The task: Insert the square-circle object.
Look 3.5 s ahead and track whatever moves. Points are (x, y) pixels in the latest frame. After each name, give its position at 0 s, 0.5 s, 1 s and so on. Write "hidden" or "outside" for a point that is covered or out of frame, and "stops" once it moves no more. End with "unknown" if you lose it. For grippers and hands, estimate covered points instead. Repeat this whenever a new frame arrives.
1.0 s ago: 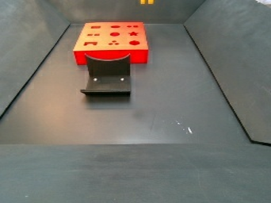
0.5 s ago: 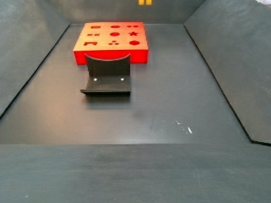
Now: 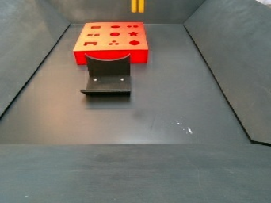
yellow two-pronged square-circle peg: (138, 6) (134, 7) (132, 10) (132, 12) stops

